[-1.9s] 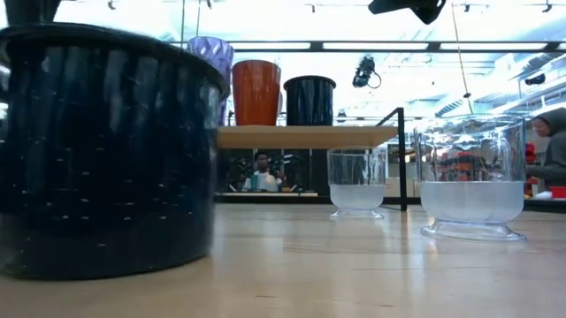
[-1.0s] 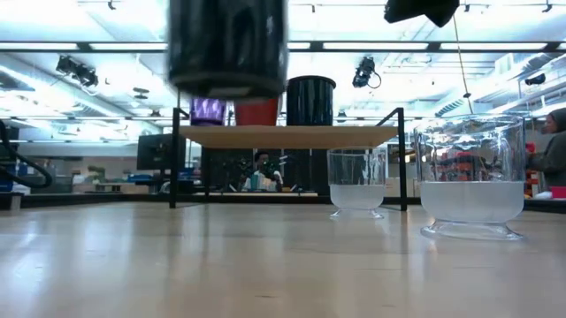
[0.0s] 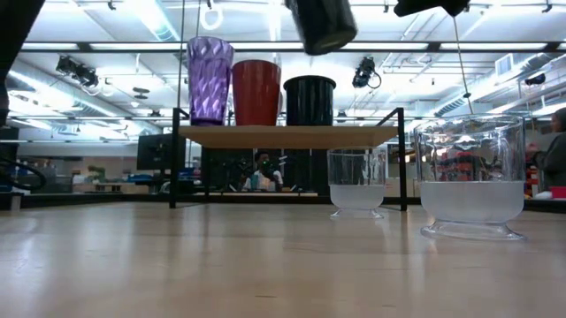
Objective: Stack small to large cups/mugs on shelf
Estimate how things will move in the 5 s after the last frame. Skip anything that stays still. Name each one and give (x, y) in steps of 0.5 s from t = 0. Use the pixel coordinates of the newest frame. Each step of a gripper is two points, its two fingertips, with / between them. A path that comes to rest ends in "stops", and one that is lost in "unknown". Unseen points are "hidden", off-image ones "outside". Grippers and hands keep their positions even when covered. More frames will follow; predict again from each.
dark speckled enamel mug: (322, 19) (320, 32) (311, 45) (314, 39) (302, 22) (301, 19) (299, 7) (297, 2) (293, 3) (288, 6) (282, 9)
robot's left gripper: outside (313, 22)/(312, 22) (303, 37)/(302, 38) (304, 32)/(303, 33) (294, 17)/(293, 18) (291, 10)/(291, 11) outside outside outside outside outside
robot's right gripper: (399, 7)/(396, 17) (385, 20)/(383, 26) (366, 44)/(367, 45) (342, 67)/(343, 68) (322, 90)/(323, 91) (310, 90)/(311, 90) (300, 86)/(302, 86) (299, 107)/(300, 107) (304, 108)/(305, 108) (306, 111)/(307, 110) (344, 67)/(344, 68)

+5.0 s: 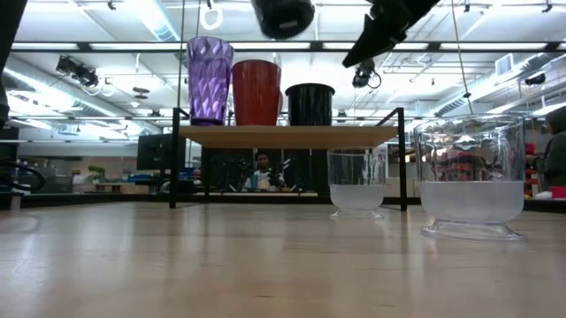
dark speckled enamel mug: (282, 9) (249, 90) (242, 132) (237, 165) (239, 175) stops
robot's left gripper: outside (234, 66)/(231, 66) (227, 137)/(224, 137) (228, 143)/(220, 145) (229, 140)/(216, 142) (235, 56)/(214, 51) outside outside outside stops
robot's right gripper: (344, 67)/(344, 68) (354, 62)/(354, 63) (353, 62)/(354, 62) (353, 62)/(354, 62) (353, 61)/(353, 62) (314, 89)/(315, 89) (306, 116)/(307, 116) stops

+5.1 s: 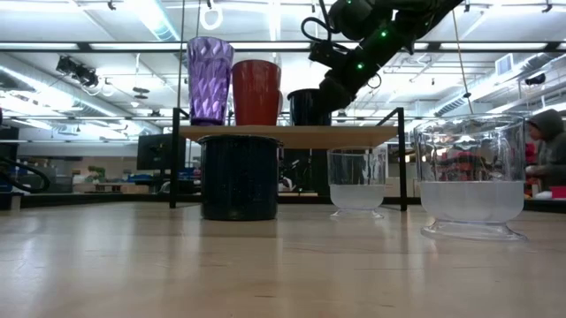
robot's left gripper: outside outside outside outside (202, 1)/outside (198, 11)/(188, 1) (200, 40)/(190, 33) (229, 74)/(215, 68) (255, 124)/(247, 121) (263, 138)/(259, 135) (262, 147)/(260, 146)
robot's right gripper: (307, 119)/(308, 119) (311, 122)/(311, 122) (310, 122)/(311, 122) (305, 110)/(305, 110) (296, 92)/(297, 93) (278, 88)/(279, 92) (264, 74)/(263, 80) (317, 63)/(315, 69) (345, 49)/(345, 54) (373, 51)/(372, 55) (374, 45)/(374, 50)

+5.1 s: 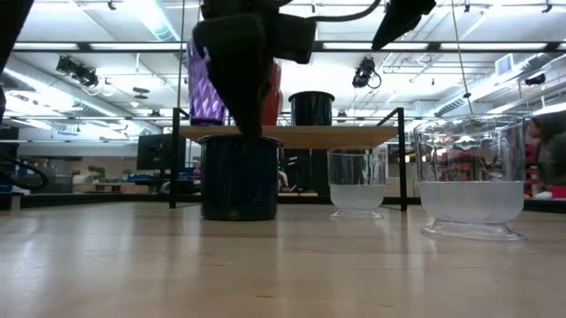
dark speckled enamel mug: (240, 178) (244, 172) (248, 166) (281, 100) (317, 76) (327, 78) (328, 81) stops
robot's left gripper: (260, 152)/(258, 152) (262, 163)/(260, 164) (250, 160)/(248, 160) (261, 85)/(258, 84) (296, 63)/(293, 64) (307, 67)/(305, 68) (307, 73)/(305, 74) (309, 73)/(307, 74) (311, 73)/(308, 74) (310, 73)/(307, 74) (323, 65)/(305, 74)
robot's right gripper: (375, 45)/(374, 50) (375, 46)/(375, 50) (381, 50)/(380, 53) (406, 46)/(404, 51) (417, 51)/(415, 56) (402, 44)/(398, 48) (380, 56)/(378, 59) (363, 69)/(361, 71) (357, 77)/(355, 78) stops

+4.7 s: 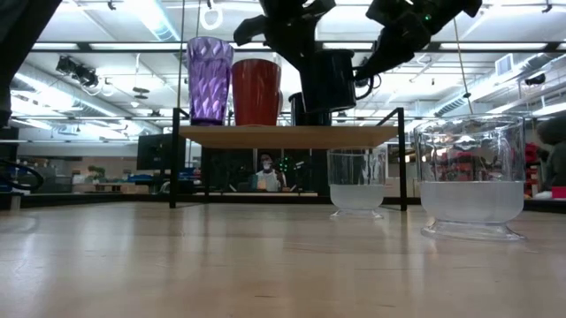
dark speckled enamel mug: (330, 81) (329, 83) (324, 88) (319, 93) (310, 97) (308, 99) (311, 99) stops
robot's left gripper: (316, 70)/(307, 75) (322, 48)/(303, 58) outside outside outside stops
robot's right gripper: (356, 78)/(355, 79) (355, 79)/(354, 79) (347, 83)/(347, 84) (344, 95)/(345, 96) (331, 101)/(332, 102) (336, 101)/(337, 101) stops

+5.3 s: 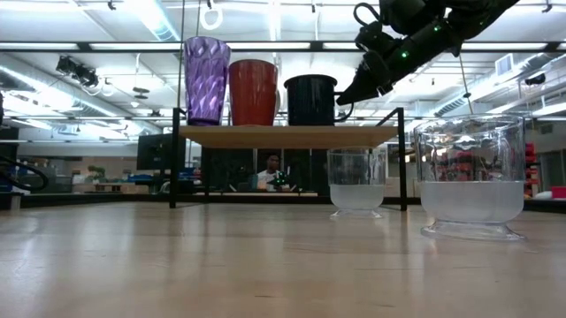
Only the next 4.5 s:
robot's right gripper: (336, 102)/(338, 103) (336, 101)/(337, 102) (335, 100)/(338, 102) (335, 98)/(339, 101) (342, 85)/(346, 90) (363, 59)/(357, 74) (358, 110)/(351, 121) (346, 140)/(343, 146) (344, 154)/(344, 157) (346, 160)/(346, 161)

